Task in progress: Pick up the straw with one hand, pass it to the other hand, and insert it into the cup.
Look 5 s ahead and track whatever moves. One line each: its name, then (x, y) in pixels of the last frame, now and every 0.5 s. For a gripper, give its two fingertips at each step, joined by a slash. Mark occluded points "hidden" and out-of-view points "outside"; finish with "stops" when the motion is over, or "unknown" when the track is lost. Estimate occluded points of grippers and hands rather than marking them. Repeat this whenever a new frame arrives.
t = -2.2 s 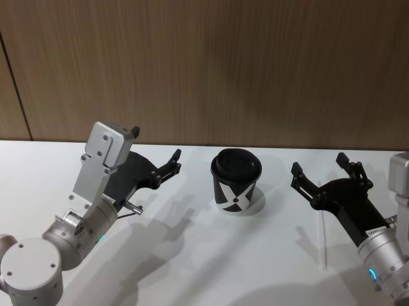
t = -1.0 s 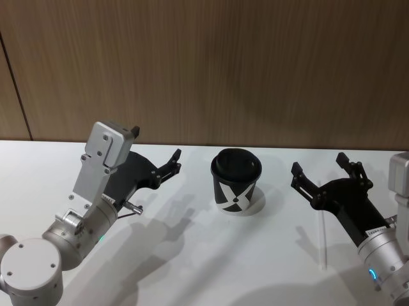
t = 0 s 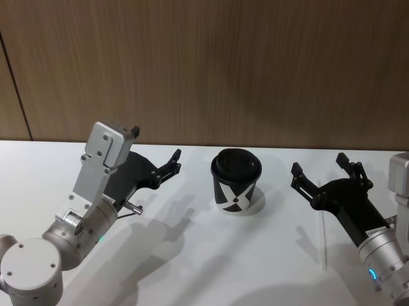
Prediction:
robot's right gripper: (295, 166)/(339, 156) (294, 172)/(338, 162) (294, 177)/(337, 167) (294, 191)/(337, 180) (298, 209)/(340, 199) (299, 219)/(341, 209) (299, 220)/(341, 210) (300, 223)/(342, 214) (304, 229)/(345, 220) (304, 233)/(345, 223) (305, 235)/(345, 226)

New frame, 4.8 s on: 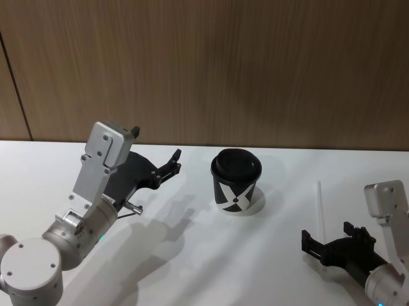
translucent white straw: (321, 225) (321, 225) (321, 225) (321, 225) (321, 225) (321, 225) (313, 223) (311, 220) (321, 202) (331, 172) (337, 138)
robot's right gripper: (305, 234)/(345, 225) (305, 237)/(345, 228) (303, 240)/(343, 231) (302, 243)/(342, 235) (301, 245)/(341, 237) (306, 245)/(334, 239) (316, 244)/(325, 242) (321, 244)/(322, 243) (332, 231)/(333, 230) (351, 202)/(353, 201) (363, 169)/(364, 168)

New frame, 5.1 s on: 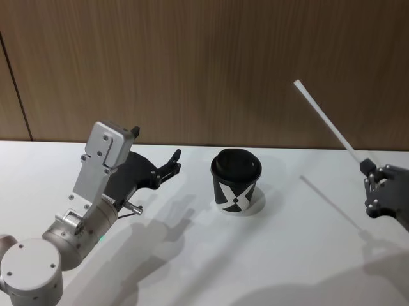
translucent white straw: (338, 131) (328, 115) (310, 109) (296, 107) (287, 105) (279, 103) (275, 102) stops
robot's left gripper: (137, 128)/(177, 151) (137, 128)/(177, 151) (137, 128)/(177, 151) (137, 128)/(177, 151) (137, 128)/(177, 151) (141, 127)/(180, 150) (155, 116)/(194, 138) (173, 99)/(210, 118) (196, 81)/(226, 98) (222, 65)/(242, 83) (232, 63)/(247, 82)
robot's right gripper: (363, 164)/(365, 163) (360, 146)/(361, 144) (350, 138)/(351, 136) (335, 133)/(336, 131) (325, 131)/(326, 129) (320, 130)/(321, 128) stops

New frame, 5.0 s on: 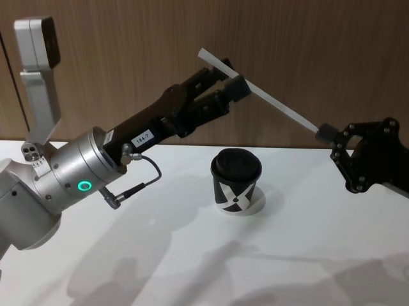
translucent white straw: (274, 102) (274, 102) (274, 104) (275, 106) (273, 108) (265, 108) (245, 105) (234, 108) (229, 111) (232, 114) (234, 117)
robot's left gripper: (232, 63)/(247, 82) (234, 60)/(249, 77) (238, 62)/(247, 71) (238, 67)/(239, 69) (237, 68)/(238, 69) (233, 68)/(233, 69) (225, 69)/(226, 70) (224, 74)/(225, 76) (229, 81)/(230, 83) (234, 84)/(236, 86) (237, 86)/(238, 88)
robot's right gripper: (318, 130)/(319, 128) (318, 130)/(319, 128) (318, 130)/(319, 128) (318, 130)/(319, 128) (311, 136)/(320, 119) (302, 149)/(326, 104) (300, 156)/(331, 99) stops

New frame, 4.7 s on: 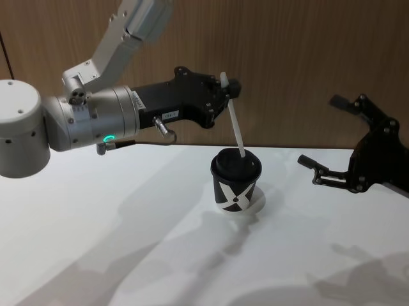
translucent white straw: (233, 115) (234, 118) (237, 120) (238, 122) (240, 125) (243, 131) (245, 141) (248, 150) (257, 158) stops
robot's left gripper: (236, 85)/(238, 87) (237, 87)/(239, 89) (240, 90)/(241, 91) (241, 91)/(243, 93) (244, 95)/(246, 96) (248, 101)/(249, 102) (250, 113)/(252, 114) (250, 115)/(255, 122) (246, 109)/(263, 131) (239, 101)/(264, 135) (230, 84)/(258, 121)
robot's right gripper: (300, 156)/(331, 99) (300, 156)/(331, 99) (300, 156)/(331, 99) (300, 156)/(331, 99) (300, 156)/(331, 99) (300, 156)/(331, 99) (300, 156)/(331, 99) (300, 156)/(331, 99) (300, 156)/(331, 99) (300, 134)/(335, 79) (296, 93)/(336, 46)

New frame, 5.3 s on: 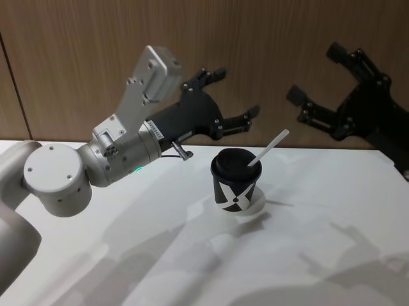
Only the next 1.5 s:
robot's left gripper: (226, 71)/(257, 108) (216, 63)/(251, 97) (209, 63)/(244, 95) (209, 68)/(244, 100)
robot's right gripper: (291, 88)/(330, 46) (283, 93)/(322, 60) (288, 84)/(328, 62) (292, 80)/(334, 64)

